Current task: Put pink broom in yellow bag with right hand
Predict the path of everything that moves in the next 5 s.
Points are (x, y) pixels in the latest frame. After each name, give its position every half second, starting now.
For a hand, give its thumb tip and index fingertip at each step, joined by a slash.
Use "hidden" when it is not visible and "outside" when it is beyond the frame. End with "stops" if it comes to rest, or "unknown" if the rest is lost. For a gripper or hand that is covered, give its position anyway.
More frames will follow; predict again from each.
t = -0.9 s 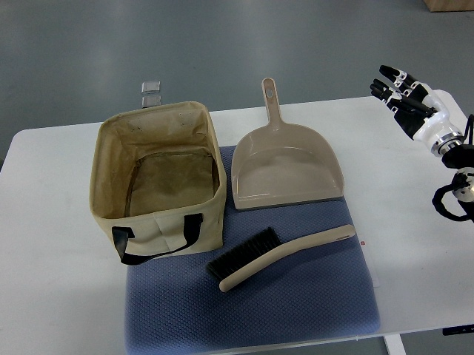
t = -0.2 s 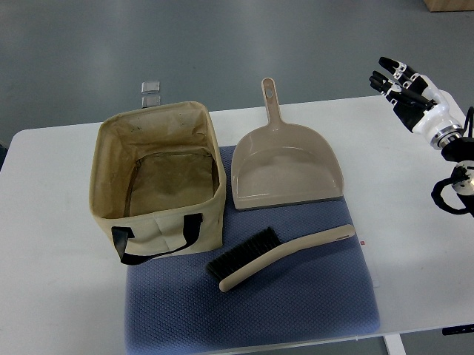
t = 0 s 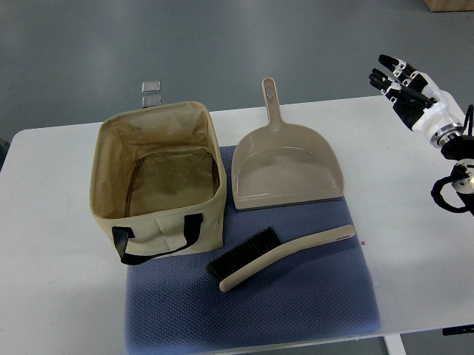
pink hand broom with black bristles: (276, 254) (276, 254) (276, 254) (276, 254) (276, 254) (276, 254) (276, 254) (275, 252) (273, 244) (270, 235) (299, 184)
white and black five-fingered robot hand: (371, 76)/(379, 58) (373, 75)/(382, 56) (377, 73)/(386, 54) (364, 78)/(373, 54) (330, 115)/(328, 77) (306, 199)/(283, 169) (311, 239)/(281, 219) (311, 248)/(282, 232) (306, 233)/(284, 222) (300, 219)/(286, 212) (332, 170)/(319, 162)

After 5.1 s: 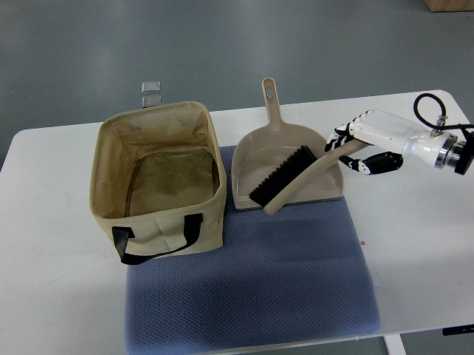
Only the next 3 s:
pink hand broom with black bristles: (306, 172) (338, 61) (231, 93) (179, 138) (159, 170) (167, 172) (167, 172)
white and black five-fingered robot hand: (340, 158)/(327, 150) (380, 47)/(365, 35) (270, 71)/(254, 62) (252, 80)/(230, 53) (278, 69)/(264, 24) (338, 47)/(360, 5) (382, 54)/(398, 27)

